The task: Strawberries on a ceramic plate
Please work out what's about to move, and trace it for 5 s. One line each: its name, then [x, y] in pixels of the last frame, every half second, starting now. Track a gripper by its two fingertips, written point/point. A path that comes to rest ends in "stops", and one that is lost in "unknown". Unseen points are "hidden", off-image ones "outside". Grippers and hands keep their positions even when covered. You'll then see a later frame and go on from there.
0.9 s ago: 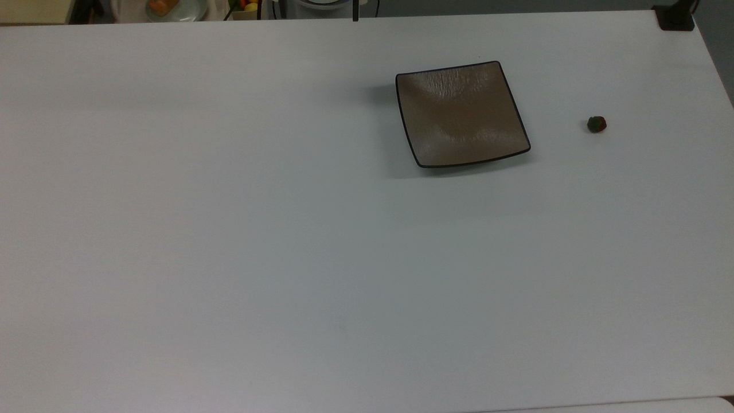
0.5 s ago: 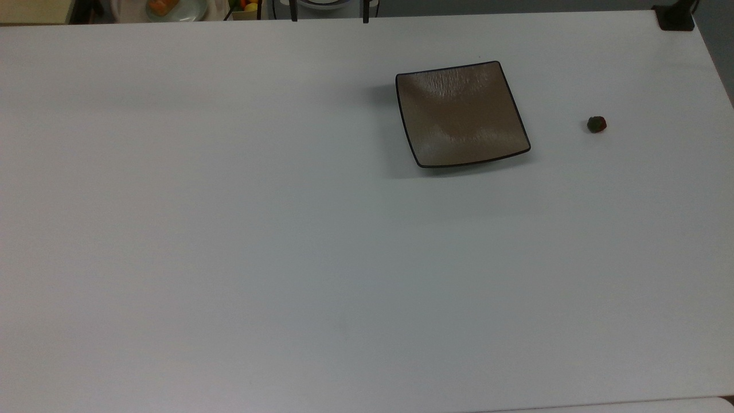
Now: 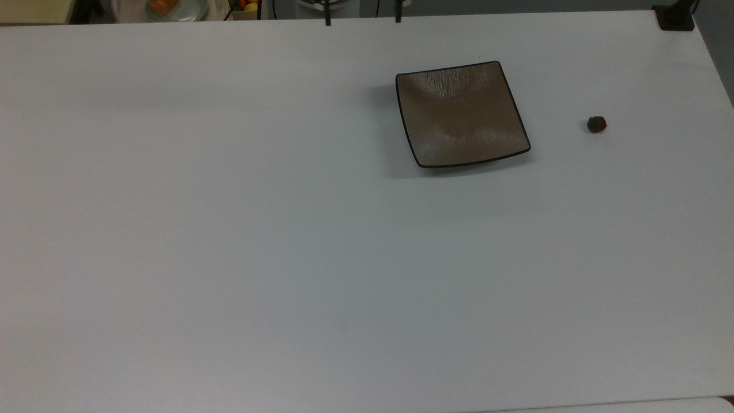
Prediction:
small red strawberry: [596, 124] [596, 124] [596, 124] [596, 124] [596, 124] [596, 124] [596, 124] [596, 125] [606, 111] [587, 62] [537, 49]
gripper: [332, 22]/[394, 20] [440, 26]/[497, 15] [531, 64]/[585, 51] [577, 103]/[625, 92] [581, 120]/[625, 108] [581, 128]/[621, 116] [586, 130]/[614, 122] [594, 130]/[608, 126] [605, 118]/[619, 114] [587, 68]/[603, 65] [530, 49]/[547, 46]

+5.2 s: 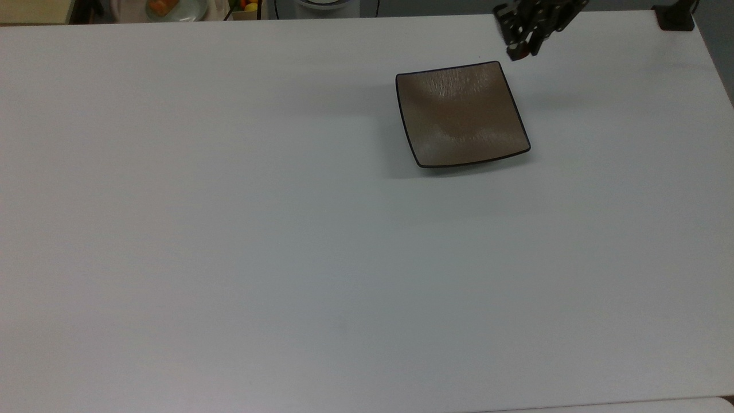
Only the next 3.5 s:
small red strawberry: [517, 50] [490, 73] [468, 99] [463, 114] stops
gripper: [513, 58]/[529, 53] [475, 75]/[490, 68] [459, 103]/[472, 96] [458, 118]/[474, 110] [445, 121]/[487, 101] [396, 61]/[449, 46] outside [280, 14]/[344, 12]

